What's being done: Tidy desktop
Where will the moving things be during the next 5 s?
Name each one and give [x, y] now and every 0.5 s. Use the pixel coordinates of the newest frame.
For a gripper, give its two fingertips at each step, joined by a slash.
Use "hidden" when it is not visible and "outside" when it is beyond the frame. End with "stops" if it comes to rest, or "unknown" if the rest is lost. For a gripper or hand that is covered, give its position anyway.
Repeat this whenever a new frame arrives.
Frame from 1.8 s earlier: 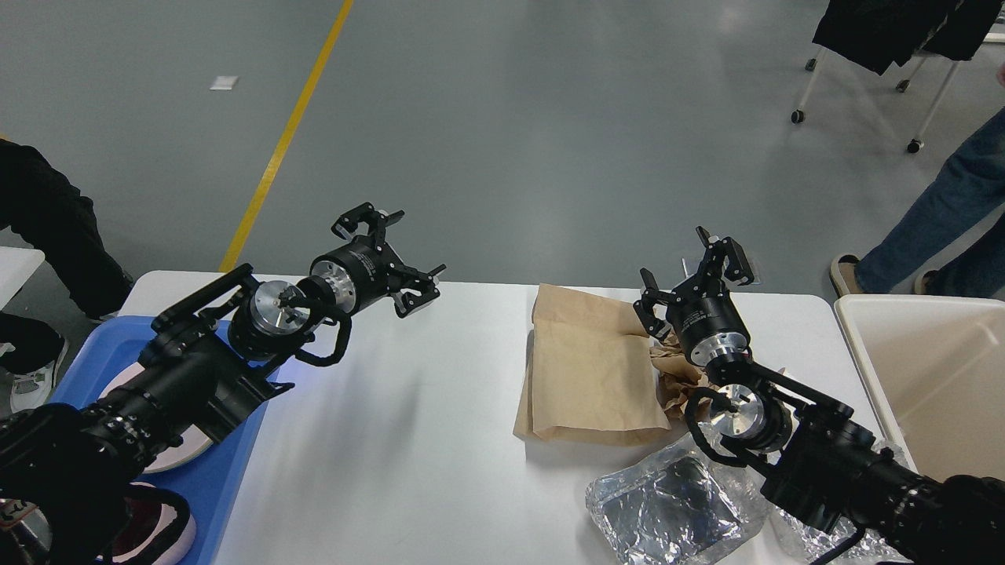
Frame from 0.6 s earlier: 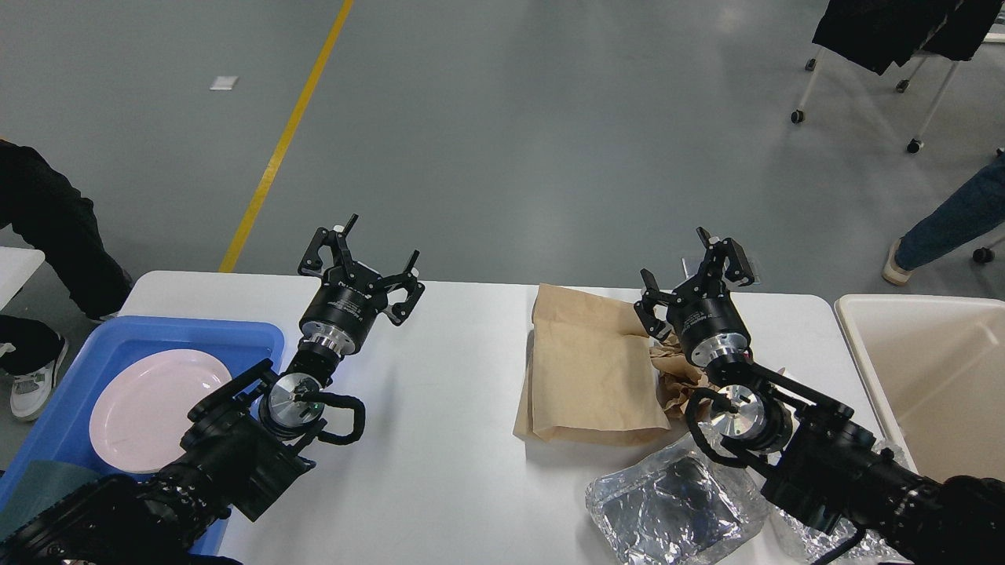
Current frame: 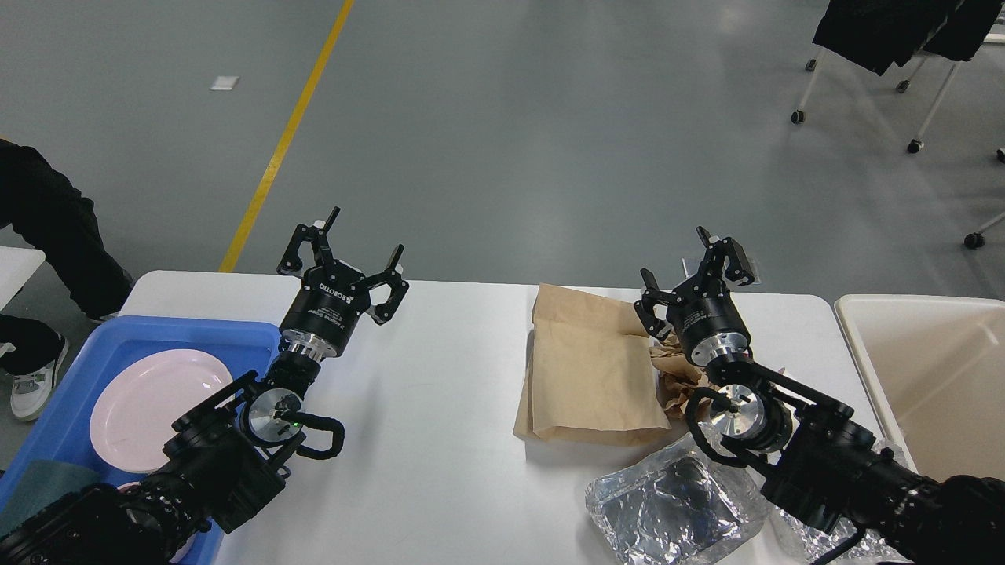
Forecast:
robot's left gripper: [339, 212]/[395, 246] [349, 213]/[405, 247] [354, 215]/[409, 249] [342, 220]/[399, 253] [297, 223]/[356, 256] [302, 222]/[362, 255] [302, 222]/[362, 255] [305, 222]/[362, 255] [261, 216]/[316, 250] [246, 208]/[305, 239] [246, 208]/[305, 239]

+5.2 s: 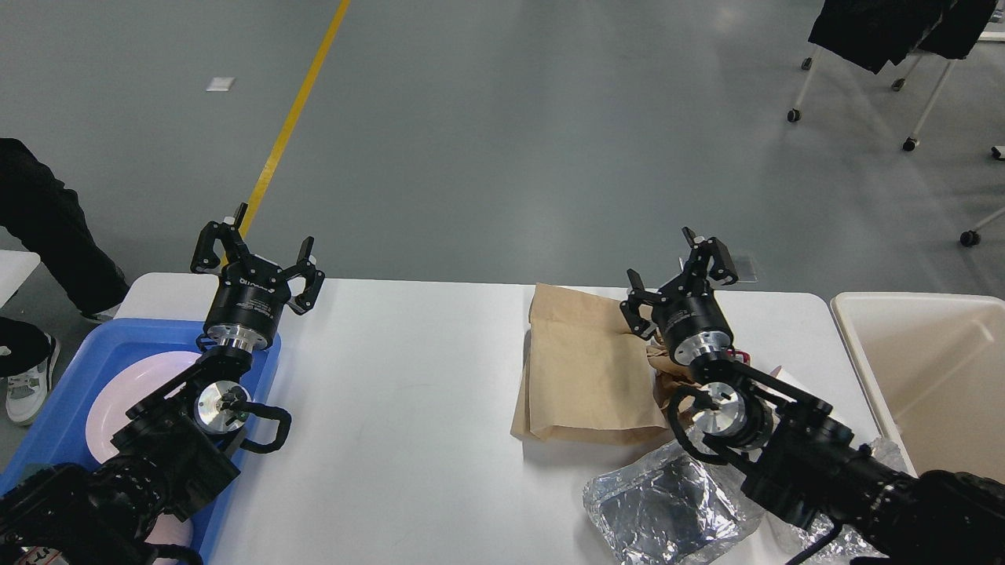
robot's right gripper: [683, 226]/[634, 265] [736, 84]/[693, 136] [751, 48]/[750, 107] [802, 153]/[828, 205] [776, 284]/[826, 328] [727, 311]/[790, 348] [657, 318]/[729, 343] [575, 331]/[650, 346] [573, 346]/[640, 364] [591, 341]/[653, 358] [611, 368]/[670, 385]

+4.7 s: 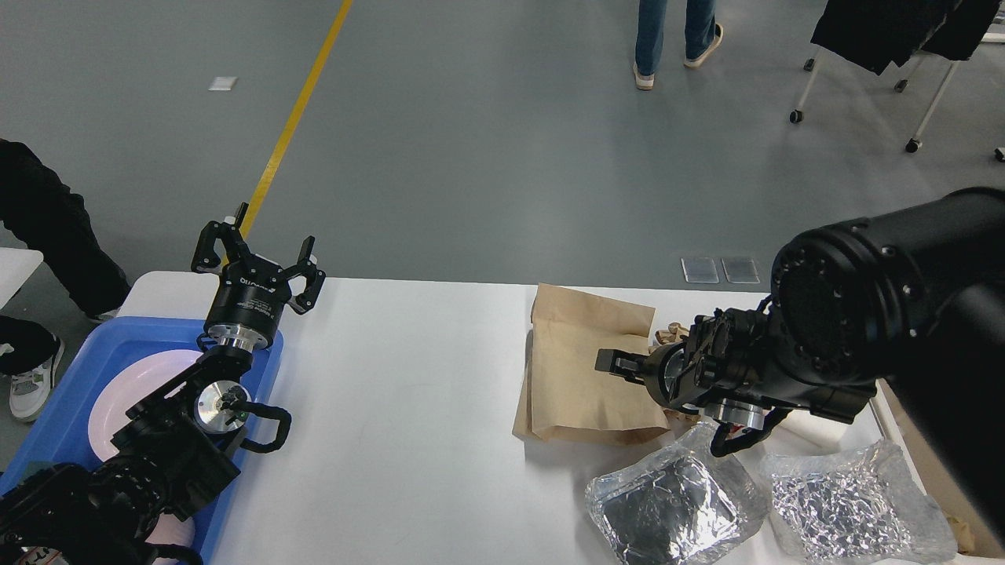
flat brown paper bag: [590, 367] [590, 367] [590, 365] [589, 363] [584, 332] [593, 262] [760, 234] [953, 310] [956, 403] [935, 446] [931, 452]
robot's right gripper: [609, 355]/[669, 371] [610, 370]/[667, 387] [636, 384]/[636, 384] [641, 374]/[641, 374] [615, 349]/[615, 349] [592, 221]/[592, 221] [845, 206]/[845, 206] outside [968, 343]/outside [957, 332]/outside [858, 195]/[912, 234]

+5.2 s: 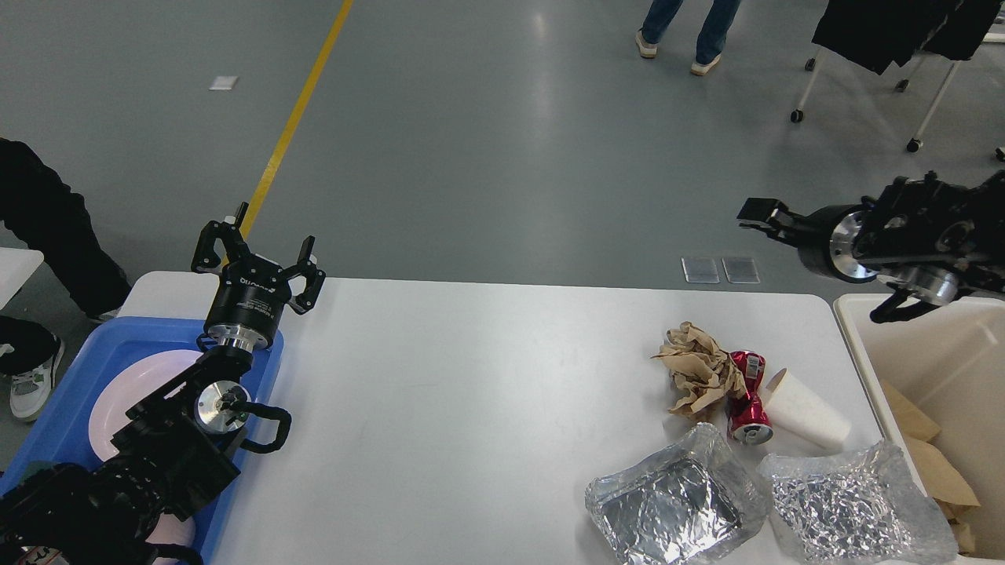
crumpled brown paper: [694, 370] [694, 370] [694, 370] [688, 372] [674, 374] [668, 375] [659, 317] [691, 293] [833, 296] [910, 335] [918, 376]
robot's right gripper: [738, 213]/[795, 246] [620, 335]/[682, 361] [673, 320]/[729, 340] [652, 337]/[707, 353] [667, 366]/[667, 366] [663, 363]/[663, 363] [666, 293]/[666, 293] [632, 286]/[632, 286] [843, 279]/[843, 279] [901, 321]/[973, 336] [902, 341]/[973, 359]

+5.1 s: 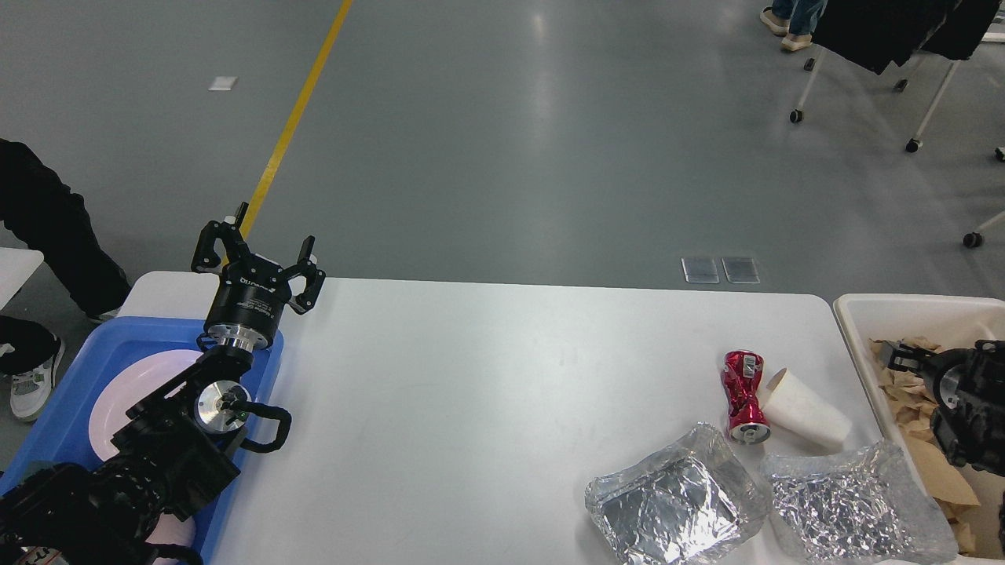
crinkled foil sheet: [854, 504] [854, 504] [854, 504] [854, 504] [854, 504] [855, 503] [876, 498] [920, 437] [901, 276] [916, 290] [943, 312]
white paper cup: [806, 410] [806, 410] [806, 410] [806, 410] [806, 410] [804, 408] [794, 399] stops
robot's right gripper: [901, 337]/[972, 355] [842, 233]/[907, 249] [653, 273]/[711, 289] [772, 365]/[838, 380] [788, 421]/[849, 450] [803, 444]/[827, 455] [821, 444]/[821, 444] [896, 439]/[896, 439] [822, 222]/[822, 222] [611, 269]/[611, 269] [855, 272]/[855, 272]

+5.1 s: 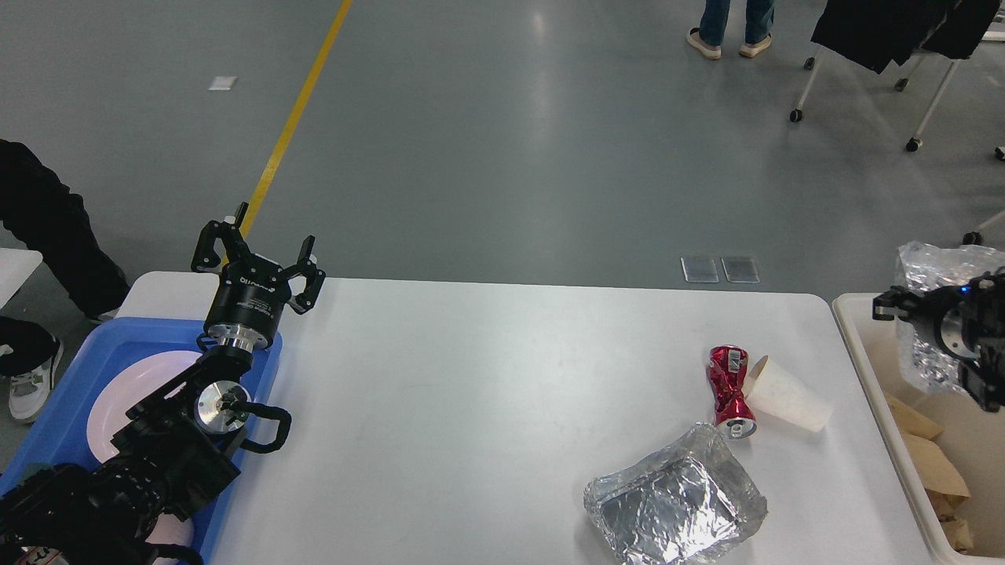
crinkled foil sheet: [948, 317] [970, 426] [933, 469] stops
crushed red can: [732, 391] [732, 391] [732, 391] [732, 391] [732, 391] [731, 390] [726, 388] [719, 384] [707, 340] [693, 293] [667, 277]
robot's right gripper: [903, 291]/[903, 291] [931, 368]/outside [883, 305]/[952, 322] [743, 202]/[801, 226] [618, 334]/[683, 347] [696, 363]/[754, 374] [676, 381]/[733, 390] [710, 395]/[710, 395] [699, 396]/[699, 396] [671, 287]/[671, 287] [657, 278]/[657, 278]

